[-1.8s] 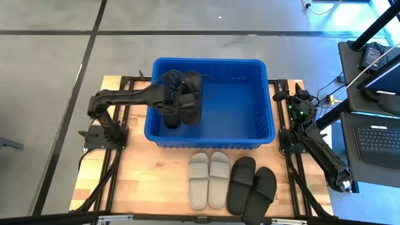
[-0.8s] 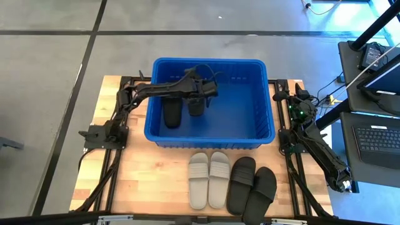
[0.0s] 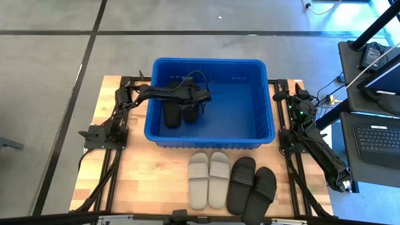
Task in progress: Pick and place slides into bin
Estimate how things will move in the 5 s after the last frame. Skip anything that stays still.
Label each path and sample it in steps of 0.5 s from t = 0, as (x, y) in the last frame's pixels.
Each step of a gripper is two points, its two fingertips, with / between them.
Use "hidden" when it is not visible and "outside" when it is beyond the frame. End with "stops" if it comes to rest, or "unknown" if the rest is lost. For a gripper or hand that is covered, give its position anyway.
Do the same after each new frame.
robot's left gripper: (189, 89)/(189, 89) (188, 89)/(189, 91) (188, 89)/(189, 93) (191, 87)/(192, 95) (190, 91)/(191, 98) (191, 97)/(193, 105) (198, 109)/(202, 119) (182, 125)/(182, 135) (163, 121)/(161, 131) (149, 114)/(146, 124) (150, 117)/(148, 127)
robot's right gripper: (285, 82)/(295, 84) (285, 82)/(295, 84) (285, 82)/(295, 84) (285, 82)/(295, 84) (285, 82)/(295, 84) (285, 82)/(295, 84) (284, 82)/(294, 84) (272, 85)/(279, 81) (290, 82)/(296, 74) (280, 74)/(282, 65) (240, 79)/(237, 67)

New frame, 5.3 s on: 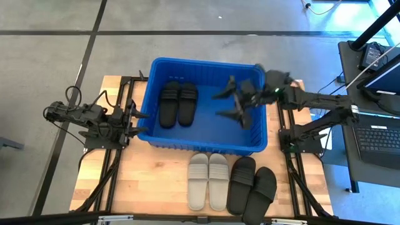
robot's right gripper: (215, 114)/(211, 99) (203, 163)/(201, 147) (216, 176)/(218, 162) (218, 182)/(218, 169) (220, 183)/(221, 171) (222, 179)/(223, 167) (218, 180)/(219, 168) (216, 176)/(218, 164) (216, 171)/(216, 169) (216, 171)/(216, 171) (214, 176)/(214, 176)

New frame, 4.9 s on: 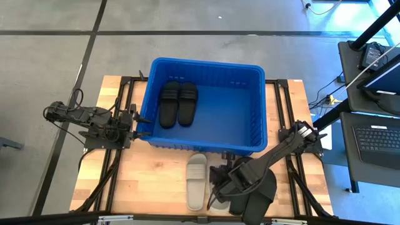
white slide sandal: (217, 184) (201, 166) (218, 114) (224, 97) (234, 101) (238, 100) (239, 100) (239, 100) (241, 102) stops
robot's left gripper: (153, 123)/(151, 133) (153, 123)/(151, 133) (153, 121)/(152, 131) (152, 119)/(152, 129) (152, 116)/(153, 125) stops
robot's right gripper: (217, 174)/(217, 174) (202, 148)/(202, 148) (219, 99)/(219, 99) (226, 85)/(226, 85) (234, 91)/(234, 91) (237, 92)/(237, 92) (238, 92)/(238, 91) (238, 92)/(238, 90) (240, 96)/(241, 90) (242, 100)/(242, 93) (238, 94)/(239, 87)

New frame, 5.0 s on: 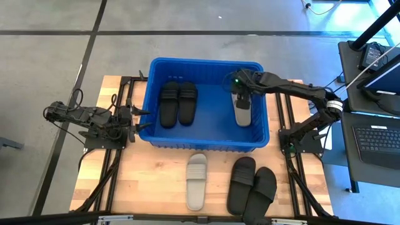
robot's right gripper: (238, 94)/(239, 87) (215, 100)/(216, 92) (210, 146)/(208, 137) (200, 172)/(199, 163) (201, 181)/(199, 173) (199, 179)/(198, 172) (199, 176)/(198, 169) (199, 171)/(198, 164) (198, 165)/(198, 162) (196, 165)/(196, 164) (189, 170)/(189, 170)

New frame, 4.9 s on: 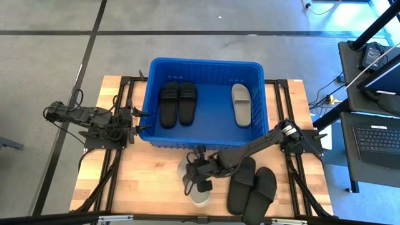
white slide sandal: (194, 180) (182, 173) (189, 129) (201, 104) (212, 96) (218, 96) (224, 98) (223, 99) stops
robot's right gripper: (191, 168)/(191, 168) (180, 159)/(180, 159) (194, 114)/(194, 114) (206, 90)/(206, 89) (215, 86)/(215, 86) (222, 85)/(223, 85) (227, 87)/(227, 87) (226, 89)/(226, 89) (226, 94)/(226, 94) stops

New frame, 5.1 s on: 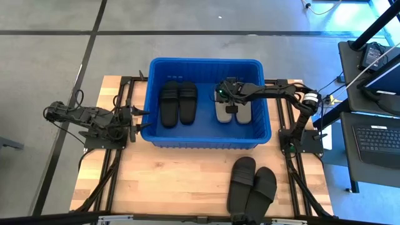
robot's right gripper: (227, 95)/(227, 93) (227, 94)/(227, 93) (226, 98)/(226, 91) (228, 101)/(228, 91) (227, 101)/(227, 91) (225, 99)/(228, 89) (215, 100)/(217, 87) (220, 146)/(220, 132) (241, 181)/(243, 169) (260, 203)/(266, 191) (263, 209)/(270, 198)

